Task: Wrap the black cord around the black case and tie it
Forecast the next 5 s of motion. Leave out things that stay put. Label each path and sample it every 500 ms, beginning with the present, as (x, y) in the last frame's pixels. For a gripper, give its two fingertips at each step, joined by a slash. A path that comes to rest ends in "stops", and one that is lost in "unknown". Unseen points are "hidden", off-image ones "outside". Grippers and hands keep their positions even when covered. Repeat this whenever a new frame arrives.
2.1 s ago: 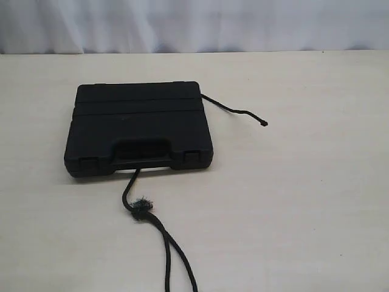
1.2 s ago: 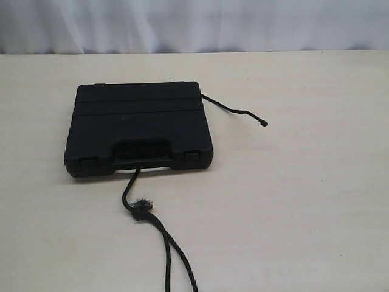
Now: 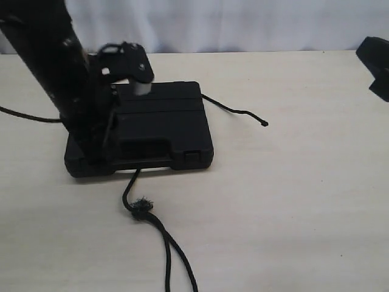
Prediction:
black plastic case: (139, 129) (139, 129) (136, 125) (131, 119) (128, 117) (128, 117) (127, 117) (126, 115) (126, 112) (132, 92) (143, 76)
left gripper: (97, 162)/(112, 131) (133, 173)/(144, 145) (131, 159)/(140, 137) (118, 140)/(126, 119) (115, 133)/(122, 114) (114, 133)/(122, 114) (114, 132)/(121, 113) (114, 130)/(121, 111) (114, 127)/(123, 105) (107, 148)/(135, 96) (93, 203)/(140, 141)
right gripper: (357, 53)/(367, 38) (349, 60)/(357, 47) (338, 59)/(349, 45) (321, 56)/(336, 41) (254, 72)/(286, 44) (215, 116)/(241, 67) (194, 152)/(205, 95) (178, 150)/(186, 101) (171, 139)/(181, 101) (169, 119)/(183, 90) (171, 108)/(186, 82)

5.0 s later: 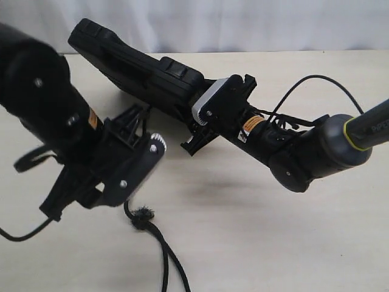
black plastic case: (143, 76) (143, 76) (143, 76) (145, 75) (147, 73) (147, 72) (147, 72) (147, 72) (141, 78) (139, 82) (139, 83)
black cord: (165, 196) (165, 196) (163, 197) (153, 173) (131, 122) (117, 98) (125, 92) (138, 91) (150, 86) stops
left gripper: (91, 201)/(139, 137) (119, 236)/(151, 185) (126, 242)/(147, 209) (102, 209)/(108, 198) (47, 150)/(49, 140) (27, 119)/(30, 107) (54, 109)/(57, 95) (92, 107)/(96, 95) (119, 95)/(121, 85) (122, 94)/(123, 83) (120, 89)/(122, 79)
right gripper: (171, 108)/(186, 82) (171, 108)/(186, 82) (171, 108)/(186, 82) (172, 107)/(187, 81) (174, 105)/(189, 79) (174, 105)/(190, 78) (174, 105)/(190, 78) (174, 105)/(190, 78) (172, 116)/(188, 86) (173, 131)/(191, 94) (207, 73)/(205, 64)

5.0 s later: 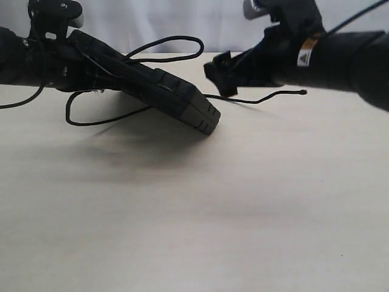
black plastic case: (139, 83) (139, 85) (138, 87) (137, 88) (137, 88) (136, 99) (130, 139) stops
black cord: (153, 85) (150, 84) (149, 84) (149, 84) (149, 84) (152, 87) (164, 101) stops
left gripper: (120, 89)/(122, 79) (120, 95)/(122, 84) (119, 100)/(122, 88) (118, 103)/(122, 91) (118, 105)/(122, 93) (113, 102)/(120, 88) (100, 89)/(111, 67) (106, 120)/(114, 103) (96, 132)/(105, 112) (122, 130)/(135, 115) (140, 144)/(154, 133)
right gripper: (207, 73)/(205, 64) (185, 55)/(185, 47) (174, 46)/(175, 39) (177, 46)/(173, 36) (187, 48)/(169, 30) (159, 46)/(161, 38) (155, 48)/(157, 40) (150, 50)/(153, 41) (150, 50)/(153, 42) (152, 50)/(154, 42) (156, 49)/(158, 41)

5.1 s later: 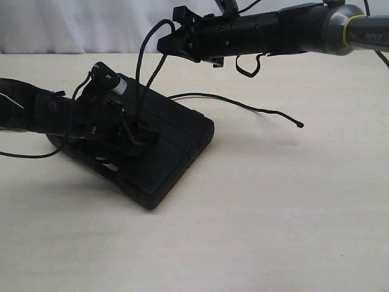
black cord: (164, 101) (171, 105) (178, 109) (183, 118) (186, 124) (183, 125) (177, 122) (175, 117) (172, 113) stops
left gripper: (143, 147)/(158, 136) (142, 143)/(155, 133) (141, 140)/(152, 132) (139, 146)/(150, 138) (138, 150)/(148, 142) (134, 147)/(144, 139) (132, 137)/(141, 129) (135, 122)/(142, 114) (138, 106)/(143, 99) (138, 101)/(143, 93) (137, 100)/(142, 92)
right gripper: (157, 49)/(159, 41) (192, 61)/(181, 51) (227, 74)/(207, 64) (266, 91)/(246, 89) (284, 108)/(269, 111) (261, 112)/(254, 112) (233, 102)/(226, 99) (220, 102)/(213, 99) (207, 102)/(200, 98) (206, 105)/(197, 102) (221, 108)/(206, 107)

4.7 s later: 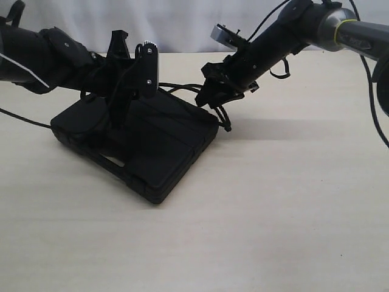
black plastic case: (135, 135) (135, 135) (135, 135) (135, 135) (135, 135) (135, 135) (138, 135) (141, 135) (144, 134) (113, 139) (84, 124)
black cord: (171, 112) (172, 113) (172, 112) (172, 112) (173, 109) (180, 104) (183, 102) (185, 102) (187, 101) (183, 113) (168, 116)
left gripper: (137, 100)/(142, 92) (137, 100)/(142, 92) (138, 98)/(143, 91) (139, 98)/(143, 91) (143, 107)/(151, 92) (124, 109)/(138, 95) (119, 123)/(133, 108) (120, 139)/(132, 123) (120, 156)/(131, 139) (80, 125)/(92, 113) (52, 106)/(62, 94)
right gripper: (208, 106)/(197, 104) (229, 109)/(212, 109) (249, 123)/(235, 120) (229, 137)/(222, 132) (224, 116)/(219, 110) (242, 62)/(239, 54) (247, 56)/(243, 47) (247, 63)/(243, 54) (247, 70)/(242, 61) (312, 28)/(308, 19) outside

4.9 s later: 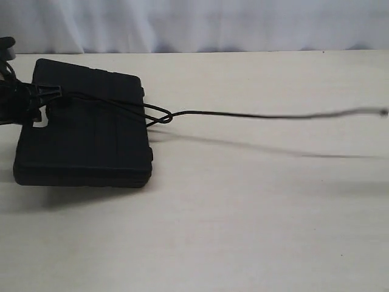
black plastic case: (84, 124) (83, 124) (83, 124) (83, 124) (84, 126) (94, 119) (106, 116) (131, 114) (151, 116) (166, 121) (182, 122)
black cord: (168, 114) (165, 123) (165, 123) (166, 124) (172, 121) (182, 115) (194, 115) (214, 119) (232, 124) (244, 129) (255, 133)
left gripper: (52, 106)/(62, 94) (52, 106)/(62, 93) (52, 106)/(62, 93) (52, 105)/(62, 93) (54, 106)/(64, 94) (61, 103)/(71, 91) (72, 104)/(82, 93) (98, 105)/(108, 95) (119, 110)/(128, 100) (112, 101)/(121, 92) (92, 81)/(100, 72)
right gripper: outside (301, 75)/(298, 63) (201, 144)/(199, 123) (185, 140)/(185, 121) (190, 122)/(189, 110) (204, 105)/(203, 96) (217, 98)/(215, 90) (237, 99)/(235, 92) (253, 105)/(251, 98) (268, 112)/(262, 103) (287, 116)/(275, 103)

